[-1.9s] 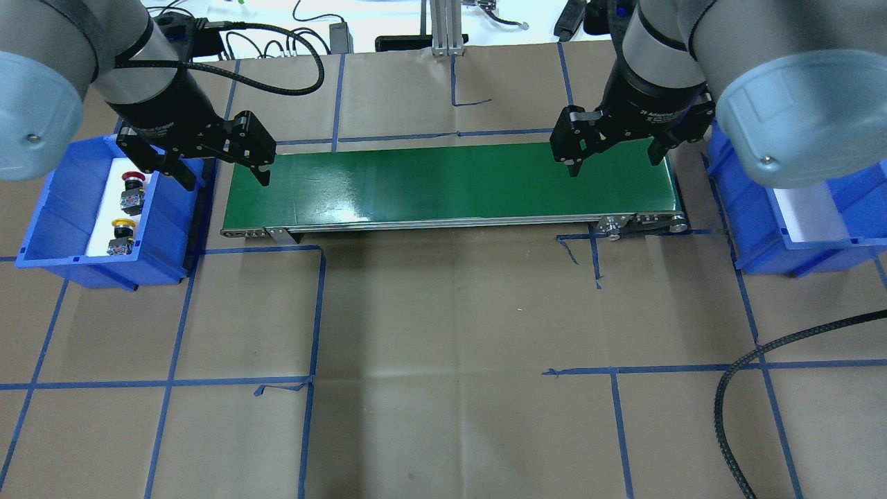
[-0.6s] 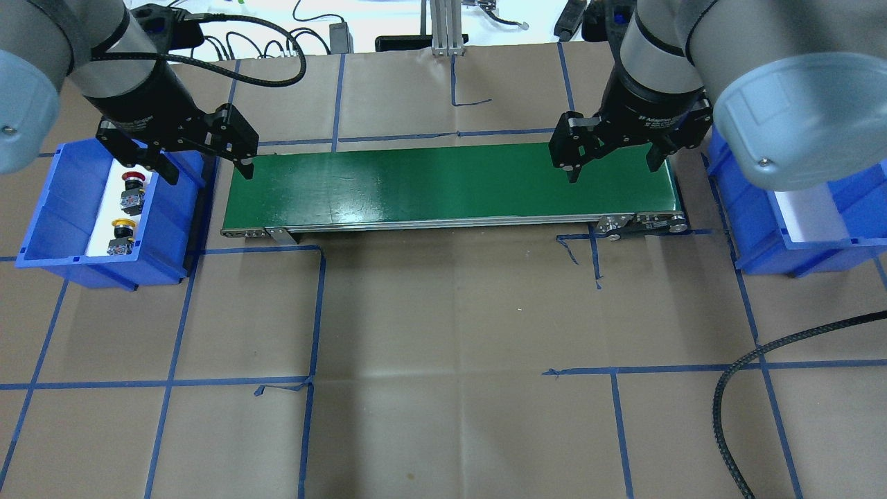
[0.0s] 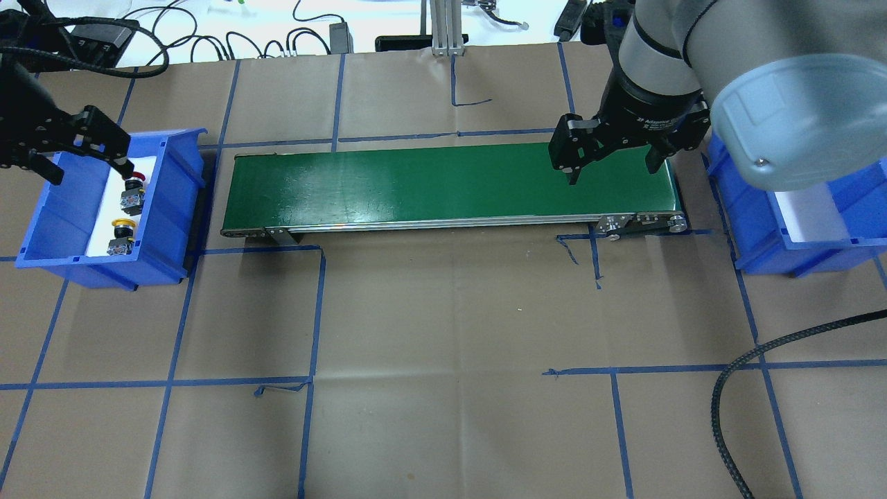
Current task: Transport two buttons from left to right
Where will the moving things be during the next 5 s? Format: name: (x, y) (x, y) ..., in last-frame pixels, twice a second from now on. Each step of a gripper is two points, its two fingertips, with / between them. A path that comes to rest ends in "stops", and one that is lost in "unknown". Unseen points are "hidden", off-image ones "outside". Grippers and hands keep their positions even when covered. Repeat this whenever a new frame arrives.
yellow push button: (121, 237) (121, 237) (121, 237) (121, 237) (121, 237) (120, 237) (111, 234) (74, 213) (50, 179) (115, 153) (215, 151)
robot's left gripper: (65, 180)/(130, 173) (5, 200)/(62, 197) (32, 209)/(84, 207) (69, 221)/(117, 219) (97, 239)/(143, 238) (106, 244)/(149, 243) (114, 239)/(134, 238) (76, 214)/(97, 213) (39, 184)/(62, 183) (109, 154)/(132, 154) (222, 153)/(244, 152)

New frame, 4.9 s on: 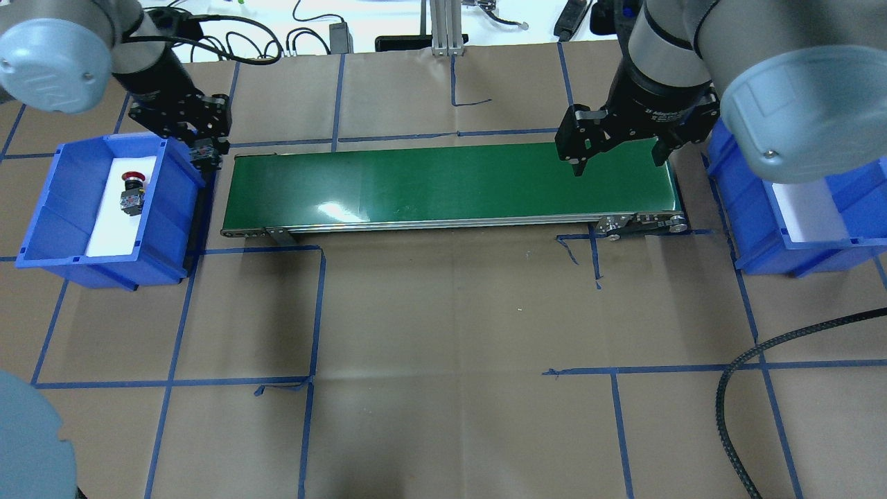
yellow push button: (204, 148) (275, 168) (315, 179) (325, 181) (336, 183) (349, 183) (361, 182) (374, 182) (387, 181) (400, 180) (414, 180)
robot's left gripper: (204, 152)/(227, 150) (291, 169)/(313, 168) (311, 184)/(331, 184) (303, 181)/(334, 180) (268, 148)/(320, 145) (219, 123)/(275, 121) (145, 127)/(202, 122) (65, 147)/(119, 142) (61, 144)/(113, 140) (84, 159)/(132, 155) (106, 179)/(151, 176)

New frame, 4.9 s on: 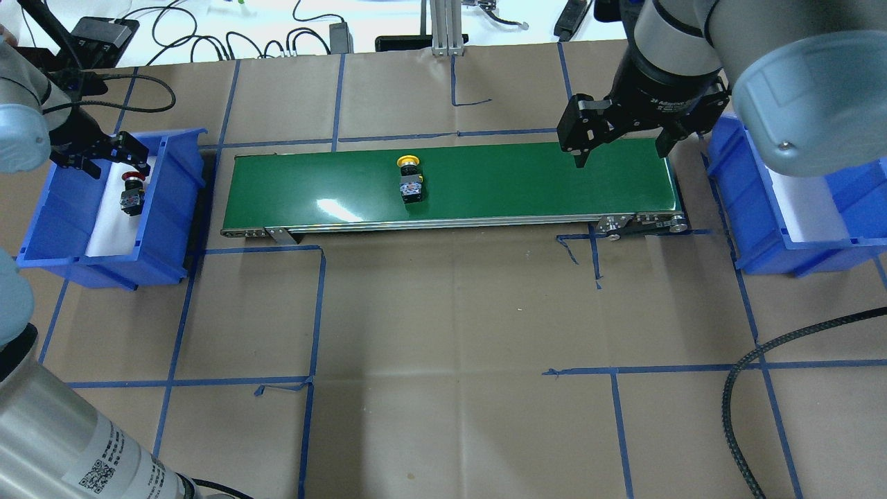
yellow push button: (412, 180) (424, 179) (436, 178) (448, 177) (461, 177) (473, 176) (487, 176) (500, 176) (514, 175) (527, 175) (540, 174)
red push button: (132, 193) (132, 193) (128, 193) (126, 190) (124, 188) (94, 171) (69, 153) (120, 152) (195, 156) (247, 166) (281, 178)
robot's left gripper: (103, 176)/(148, 173) (112, 189)/(156, 186) (107, 199)/(146, 195) (116, 198)/(147, 194) (123, 194)/(142, 192) (97, 176)/(117, 173) (59, 155)/(81, 152) (118, 140)/(140, 139) (203, 150)/(226, 149) (240, 171)/(262, 171) (277, 180)/(297, 180)
robot's right gripper: (581, 159)/(656, 151) (580, 159)/(655, 151) (580, 158)/(655, 150) (581, 159)/(656, 151) (581, 160)/(656, 152) (581, 160)/(656, 151) (579, 163)/(654, 155) (575, 163)/(648, 156) (562, 154)/(629, 147) (548, 141)/(607, 136) (535, 147)/(587, 142)

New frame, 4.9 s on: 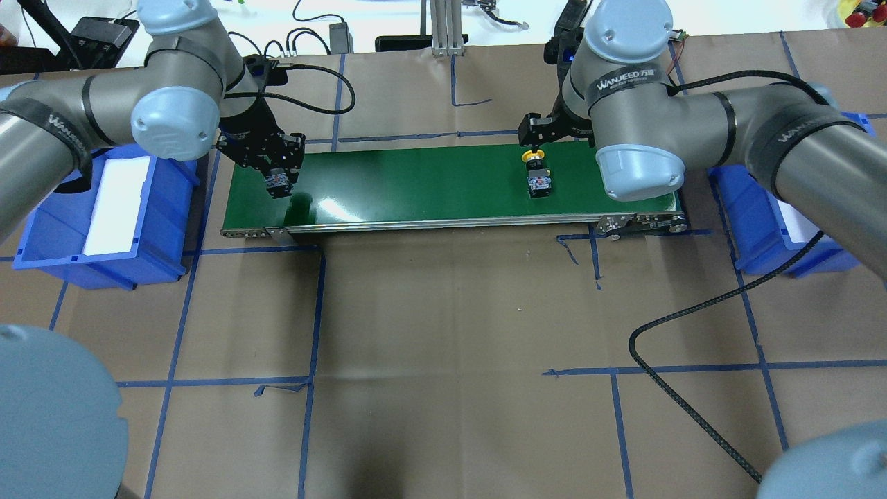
yellow push button: (538, 175) (552, 173) (562, 173) (574, 172) (665, 130) (757, 122) (845, 147) (825, 177) (806, 208) (796, 216) (796, 216)
red push button: (279, 176) (291, 189) (305, 191) (319, 191) (331, 190) (344, 189) (357, 188) (369, 188) (381, 187) (393, 187) (404, 185)
robot's left gripper: (273, 178)/(294, 178) (283, 187)/(304, 187) (255, 162)/(304, 162) (230, 142)/(284, 143) (198, 157)/(261, 157) (194, 184)/(260, 183) (203, 178)/(269, 178) (196, 174)/(262, 177) (189, 171)/(256, 174) (190, 173)/(258, 174) (193, 177)/(260, 178)
robot's right gripper: (536, 145)/(589, 140) (533, 157)/(583, 153) (538, 171)/(579, 168) (561, 173)/(583, 171) (634, 127)/(659, 127) (781, 106)/(809, 102) (819, 147)/(844, 144) (789, 180)/(812, 178) (783, 205)/(805, 203) (777, 208)/(804, 206) (783, 187)/(835, 181)

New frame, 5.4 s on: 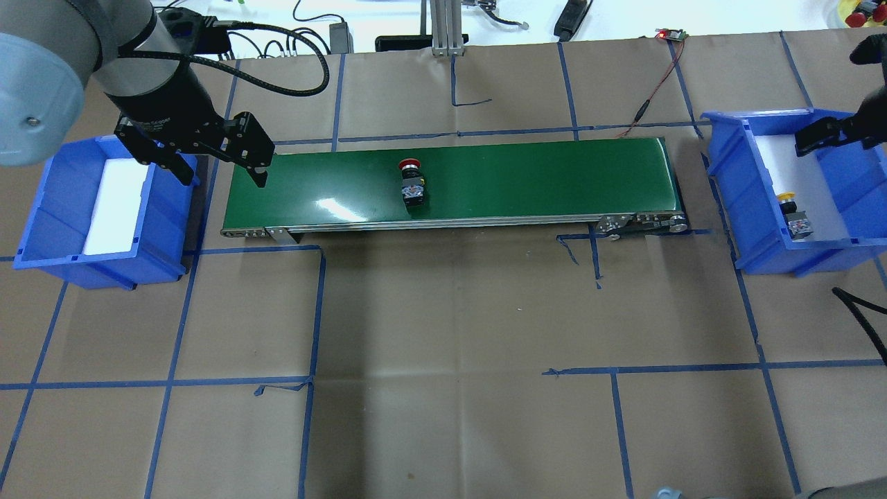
red push button: (413, 184) (425, 184) (438, 183) (450, 181) (461, 180) (472, 180) (483, 180) (496, 179) (507, 179) (519, 178) (532, 177)
robot's right gripper: (801, 148)/(862, 142) (755, 115)/(821, 117) (668, 126)/(736, 124) (626, 136)/(694, 131) (622, 138)/(690, 134) (620, 140)/(687, 136) (618, 141)/(685, 137) (610, 146)/(675, 143) (584, 150)/(643, 151) (560, 151)/(614, 154) (544, 162)/(596, 163)

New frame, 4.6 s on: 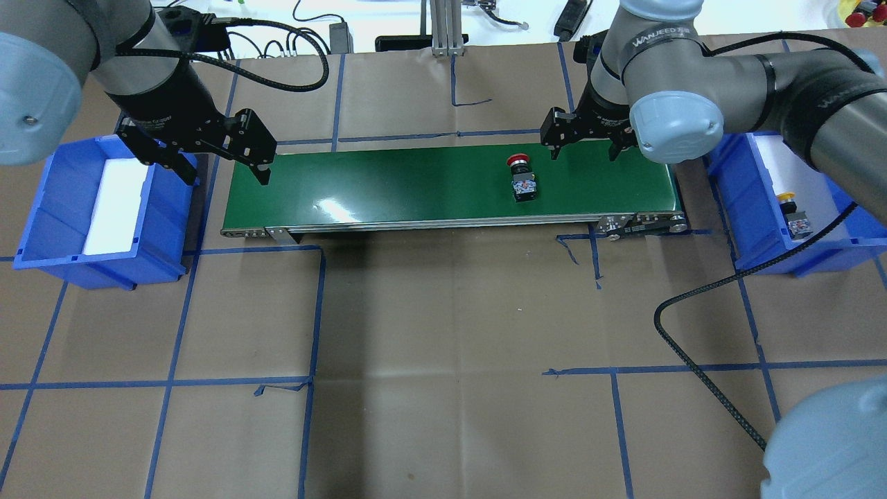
red push button: (523, 177) (535, 177) (547, 176) (564, 170) (591, 151) (643, 124) (777, 76) (802, 105) (796, 130) (790, 146) (783, 158)
robot's right gripper: (556, 153)/(609, 155) (542, 164)/(593, 164) (537, 173)/(588, 173) (537, 184)/(583, 185) (553, 184)/(578, 183) (625, 128)/(649, 127) (760, 85)/(786, 82) (789, 115)/(812, 111) (785, 142)/(807, 138) (772, 159)/(793, 156) (772, 167)/(794, 163)

